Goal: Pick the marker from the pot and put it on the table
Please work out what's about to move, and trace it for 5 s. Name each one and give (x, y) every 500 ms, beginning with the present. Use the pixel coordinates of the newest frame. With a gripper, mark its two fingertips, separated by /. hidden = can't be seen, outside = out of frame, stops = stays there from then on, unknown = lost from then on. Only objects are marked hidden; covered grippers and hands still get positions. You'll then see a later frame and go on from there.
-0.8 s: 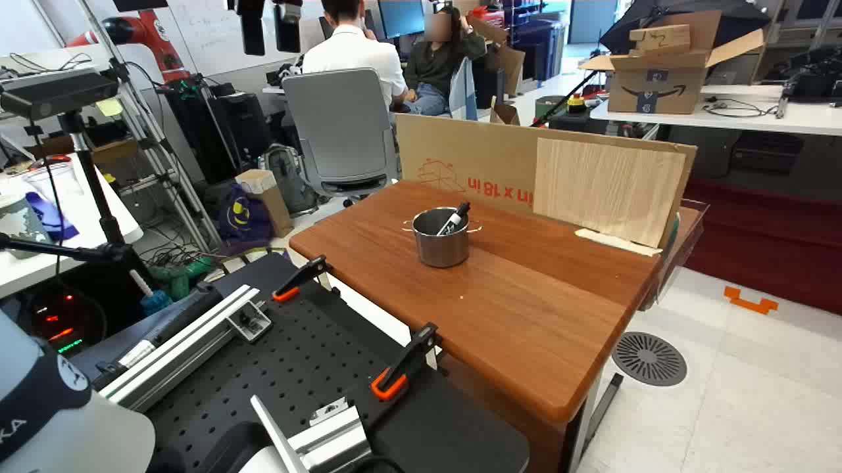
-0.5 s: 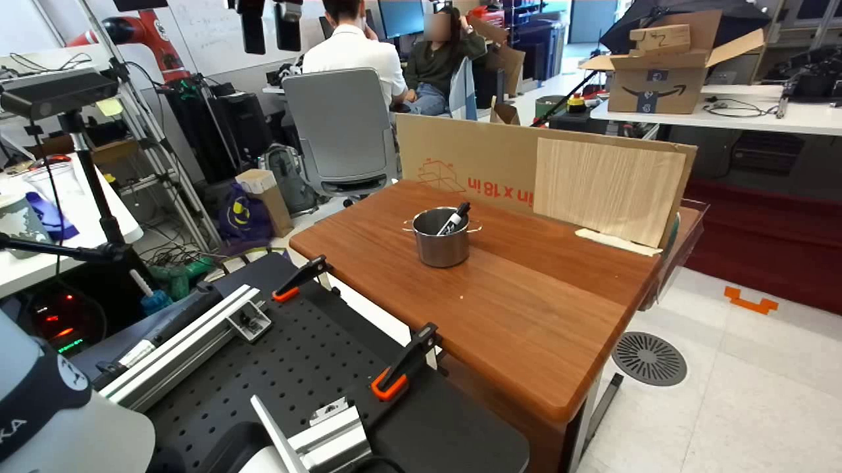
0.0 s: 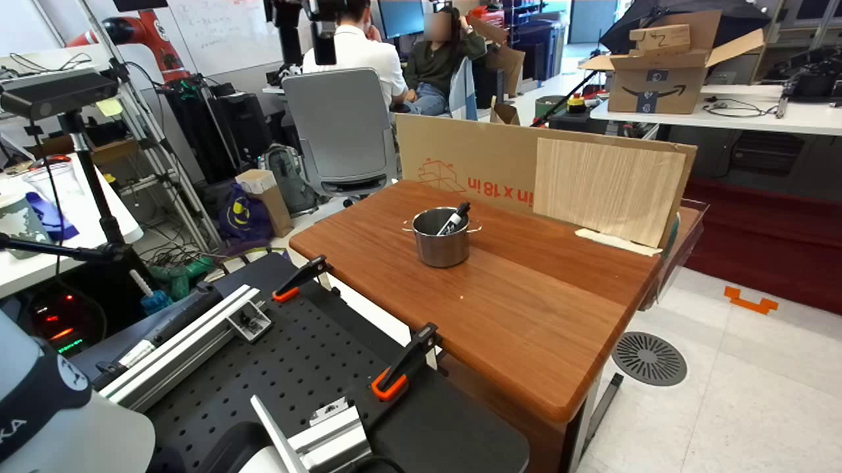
gripper: (327, 64)/(296, 64) (402, 116)/(374, 106) (433, 156)/(408, 142) (460, 182)/(434, 167) (472, 205)/(446, 189) (473, 211)/(453, 198) (471, 208)/(465, 204) (472, 205)/(469, 203) (477, 210)/(459, 201) (474, 214)/(456, 206) (470, 210)/(464, 208)

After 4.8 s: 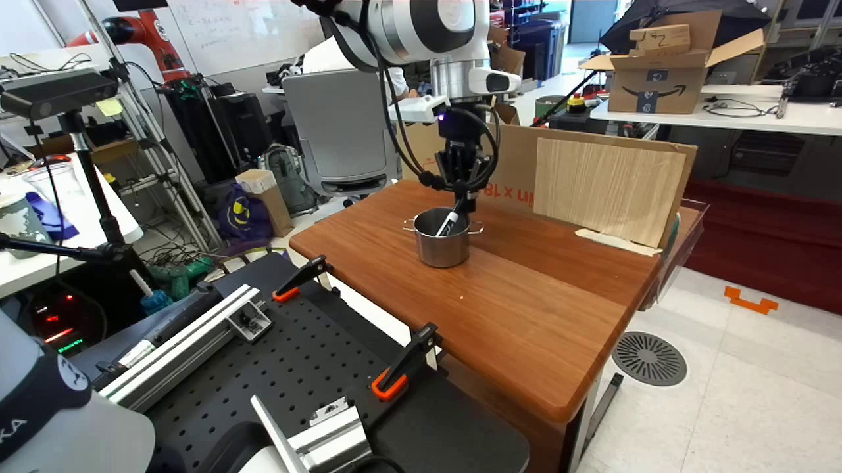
black and white marker: (447, 226) (446, 212) (445, 198) (442, 183) (414, 168) (391, 174) (397, 190) (402, 203) stops
gripper: (471, 212)/(462, 208) (469, 210)/(464, 208) (476, 199)/(470, 197) (468, 162)/(462, 160) (440, 139)/(435, 137) (412, 159)/(408, 156) (422, 180)/(420, 176) (428, 199)/(427, 194) (430, 208)/(429, 203) (431, 215)/(430, 200) (434, 218)/(432, 197)

